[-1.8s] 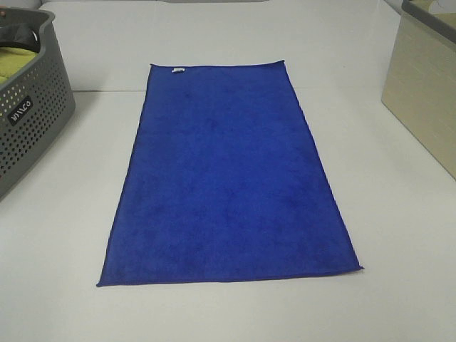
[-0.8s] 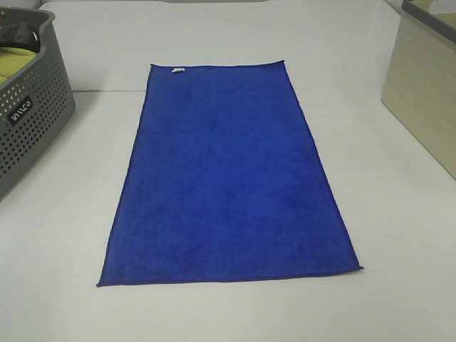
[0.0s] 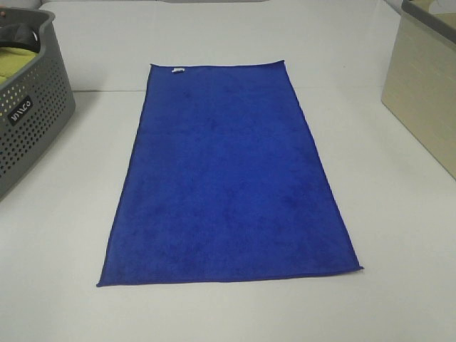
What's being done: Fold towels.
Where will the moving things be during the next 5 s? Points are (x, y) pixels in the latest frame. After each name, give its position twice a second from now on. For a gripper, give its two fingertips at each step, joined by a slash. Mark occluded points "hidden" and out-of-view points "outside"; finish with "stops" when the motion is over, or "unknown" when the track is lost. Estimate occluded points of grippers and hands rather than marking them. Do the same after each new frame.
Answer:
left gripper: outside outside outside outside outside outside (42, 181)/(7, 204) (95, 214)/(56, 241) (110, 236)/(74, 262) (134, 243)/(102, 268) (134, 257)/(125, 267)
right gripper: outside outside outside outside outside outside (428, 195)/(455, 210) (390, 222)/(444, 233) (364, 214)/(407, 235) (332, 230)/(369, 251) (328, 249)/(340, 258)

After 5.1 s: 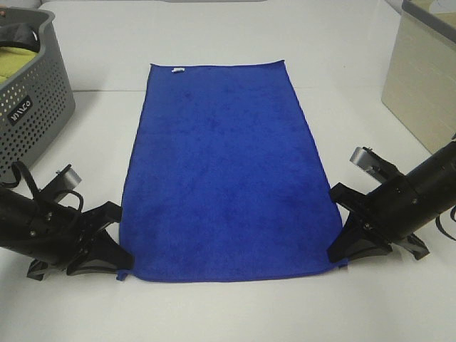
blue towel: (226, 181) (226, 203) (225, 224) (225, 191) (225, 158) (225, 146) (225, 135) (224, 128) (224, 130) stops
left gripper: (133, 261)/(130, 266) (114, 293)/(111, 299) (95, 325)/(92, 332) (118, 228)/(115, 234) (140, 137)/(138, 141) (146, 115)/(143, 119) (152, 94)/(149, 98) (155, 85)/(147, 91) (153, 101)/(132, 114) (152, 118)/(120, 135) (155, 138)/(121, 152)
right gripper: (329, 254)/(333, 259) (345, 288)/(349, 294) (361, 322)/(365, 329) (341, 220)/(345, 225) (320, 125)/(323, 130) (312, 109)/(315, 113) (303, 93)/(306, 97) (297, 85)/(305, 89) (298, 92)/(319, 99) (300, 104)/(331, 112) (305, 130)/(336, 140)

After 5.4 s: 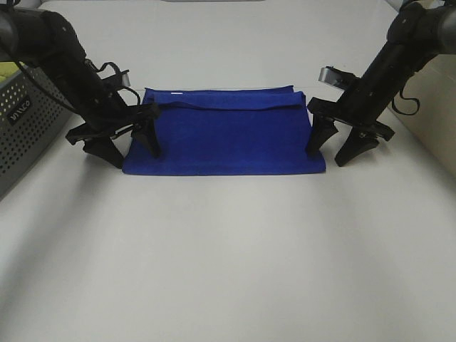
blue towel: (224, 133) (224, 133) (224, 133) (222, 156) (222, 178) (222, 189) (222, 162) (222, 162) (222, 165) (222, 165) (213, 165)
left gripper: (157, 154)/(122, 166) (158, 152)/(125, 163) (147, 158)/(145, 161) (124, 184)/(121, 187) (105, 209)/(102, 212) (102, 212)/(98, 215) (123, 153)/(120, 156) (139, 147)/(122, 153) (146, 144)/(111, 154) (149, 148)/(108, 161) (140, 150)/(110, 160)
right gripper: (309, 151)/(339, 163) (301, 150)/(328, 162) (299, 156)/(303, 159) (317, 181)/(321, 184) (334, 205)/(338, 209) (340, 208)/(344, 211) (318, 140)/(321, 142) (308, 147)/(327, 154) (305, 147)/(339, 157) (307, 141)/(345, 152) (308, 142)/(346, 152)

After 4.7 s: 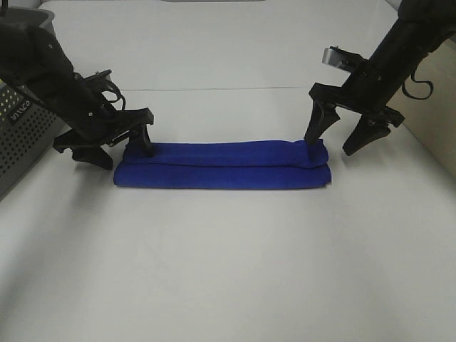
blue towel: (222, 165) (204, 165) (189, 164) (195, 154) (217, 163) (220, 165) (222, 165) (222, 165) (224, 165) (228, 165) (229, 165)
left gripper: (152, 154)/(111, 167) (130, 146)/(109, 154) (117, 133)/(113, 135) (161, 91)/(156, 93) (227, 118)/(222, 120) (252, 119)/(229, 125) (250, 97)/(227, 110) (210, 74)/(187, 86) (181, 58)/(159, 69) (169, 53)/(145, 62) (108, 30)/(79, 33)
right gripper: (308, 142)/(346, 152) (308, 143)/(347, 152) (309, 143)/(347, 152) (309, 143)/(347, 152) (309, 143)/(347, 152) (304, 139)/(342, 151) (283, 133)/(317, 150) (245, 132)/(273, 156) (228, 132)/(251, 160) (261, 119)/(287, 143) (318, 67)/(356, 81)

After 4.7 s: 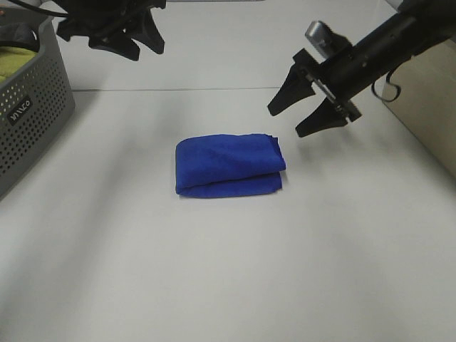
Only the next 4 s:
left gripper: (162, 51)/(138, 57) (82, 19)/(50, 21) outside outside outside outside outside outside outside
right gripper: (271, 112)/(299, 133) (341, 45)/(385, 55) outside outside outside outside outside outside outside

